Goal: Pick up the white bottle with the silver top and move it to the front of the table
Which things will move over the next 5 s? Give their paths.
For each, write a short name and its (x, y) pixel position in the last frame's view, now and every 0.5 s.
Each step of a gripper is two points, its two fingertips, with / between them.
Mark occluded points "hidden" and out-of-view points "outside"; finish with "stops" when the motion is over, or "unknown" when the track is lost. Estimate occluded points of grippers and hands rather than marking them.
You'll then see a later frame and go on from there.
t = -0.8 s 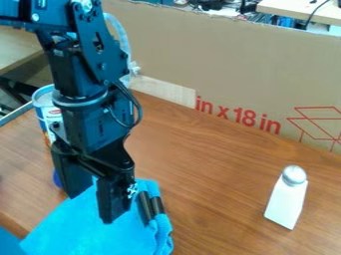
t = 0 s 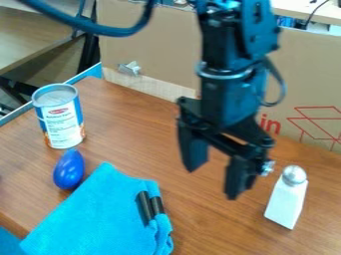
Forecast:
white bottle with silver top: (287, 199) (287, 199) (287, 199) (288, 199) (291, 202) (279, 208) (242, 253) hidden hidden hidden hidden
black robot gripper: (194, 168)/(234, 197) (227, 168)/(268, 193) (261, 167)/(302, 189) (273, 182)/(315, 204) (277, 192)/(309, 207) (257, 194)/(296, 210) outside outside outside (180, 199)/(234, 233) (125, 147)/(166, 168)

